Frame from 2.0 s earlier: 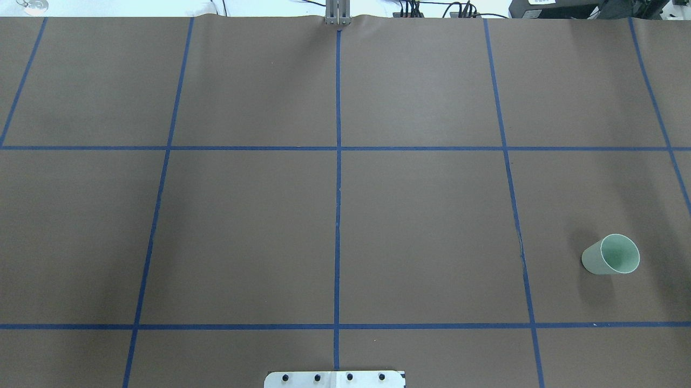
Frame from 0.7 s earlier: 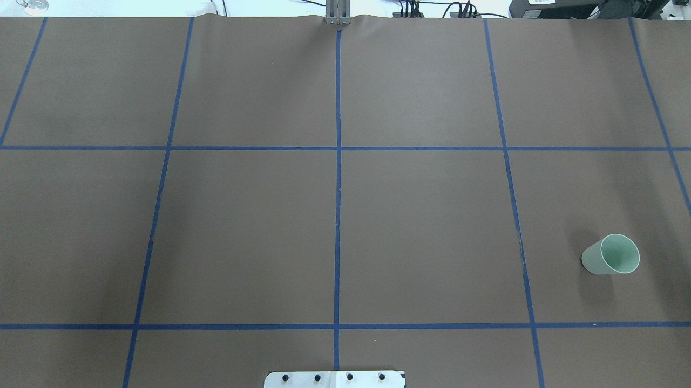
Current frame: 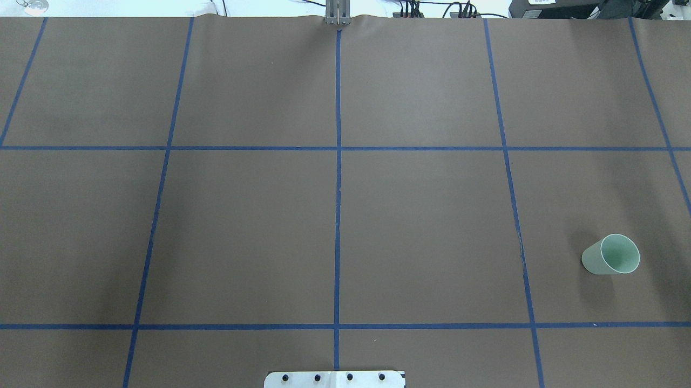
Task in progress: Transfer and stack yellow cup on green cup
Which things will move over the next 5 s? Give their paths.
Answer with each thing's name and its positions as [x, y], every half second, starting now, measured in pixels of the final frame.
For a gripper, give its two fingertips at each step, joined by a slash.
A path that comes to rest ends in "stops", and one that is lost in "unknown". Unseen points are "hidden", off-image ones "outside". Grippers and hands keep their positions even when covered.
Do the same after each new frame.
robot's left gripper: outside outside outside outside outside outside outside/[10, 183] outside outside outside outside
robot's right gripper: outside outside outside outside outside outside outside [690, 156]/outside [683, 159]/outside [684, 164]/outside [686, 168]/outside

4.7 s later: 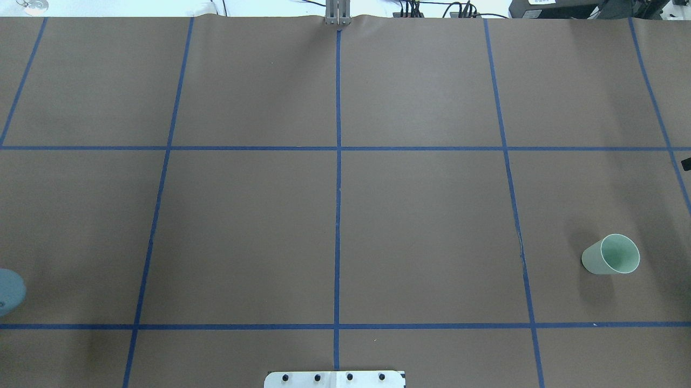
robot's left gripper: outside outside outside outside outside outside outside outside outside outside [61, 100]/[94, 96]
robot's right gripper: [685, 166]/outside [685, 168]/outside [685, 167]/outside [685, 168]/outside [684, 170]/outside [685, 173]/outside [684, 172]/outside [679, 167]/outside [660, 157]/outside [650, 152]/[683, 146] [632, 138]/[664, 131]

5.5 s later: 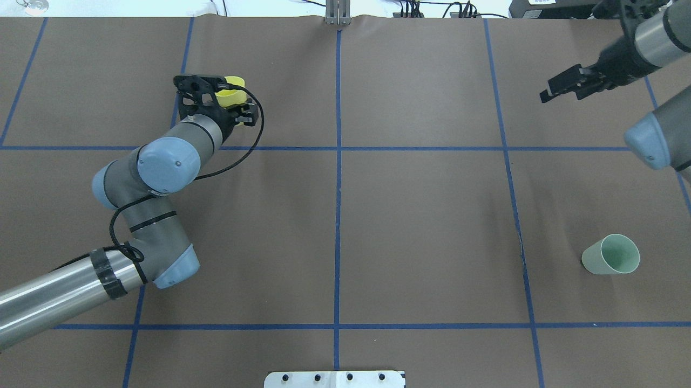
yellow cup: [230, 93] [290, 108] [331, 124] [344, 147] [350, 160] [355, 168] [357, 167] [359, 168] [360, 170] [372, 169] [403, 158]
robot's left gripper: [222, 98]/[250, 99] [290, 110]/[316, 121] [325, 119]/[346, 138] [341, 141]/[359, 163] [350, 159]/[368, 182] [354, 160]/[371, 184] [356, 158]/[374, 183] [359, 160]/[376, 184] [361, 163]/[379, 187] [359, 161]/[383, 193] [358, 161]/[384, 194]
robot's right gripper: [547, 100]/[580, 97] [456, 94]/[492, 95] [402, 103]/[439, 106] [380, 128]/[416, 129] [370, 149]/[404, 150] [364, 167]/[396, 166] [365, 170]/[392, 170] [367, 171]/[387, 170] [369, 171]/[381, 171] [372, 172]/[377, 172] [385, 176]/[387, 176]

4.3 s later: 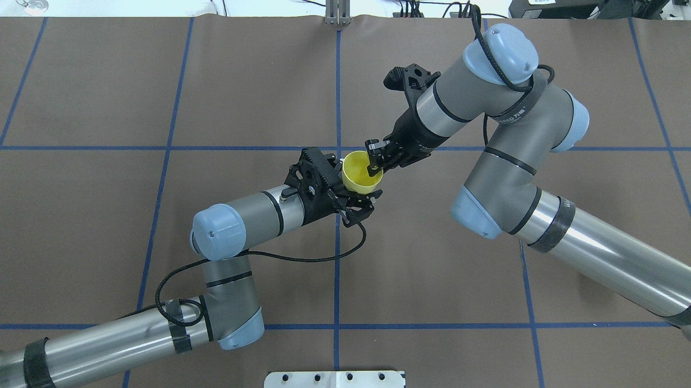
yellow cup: [362, 172] [393, 162] [423, 151] [455, 142] [536, 172] [612, 202] [631, 219] [635, 228] [636, 236] [637, 245] [630, 247]
robot's left gripper: [362, 163]/[382, 190] [358, 161]/[384, 194] [357, 160]/[384, 194] [348, 152]/[376, 184] [309, 123]/[343, 148] [250, 83]/[286, 99] [196, 54]/[234, 67] [190, 53]/[229, 64] stops
robot's right gripper: [371, 172]/[376, 172] [380, 175]/[382, 175] [398, 172]/[400, 172] [467, 144]/[468, 144] [563, 169]/[565, 169] [630, 206]/[632, 206] [653, 224]/[655, 224] [654, 233]/[656, 233] [653, 241]/[655, 242] [659, 247]/[661, 248] [654, 246]/[659, 247]

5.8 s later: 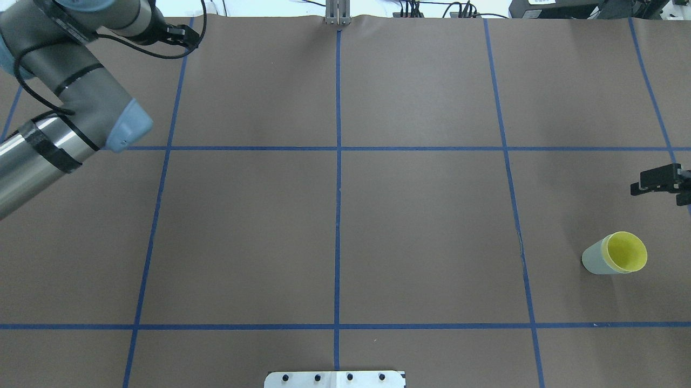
robot's left gripper: [144, 36]/[186, 44] [38, 42]/[82, 54] outside outside outside outside stops
robot's right gripper: [634, 187]/[676, 196] [628, 132]/[671, 138] [634, 111]/[679, 112] [633, 109]/[677, 109] [641, 105]/[685, 102] [648, 113]/[690, 110] stops

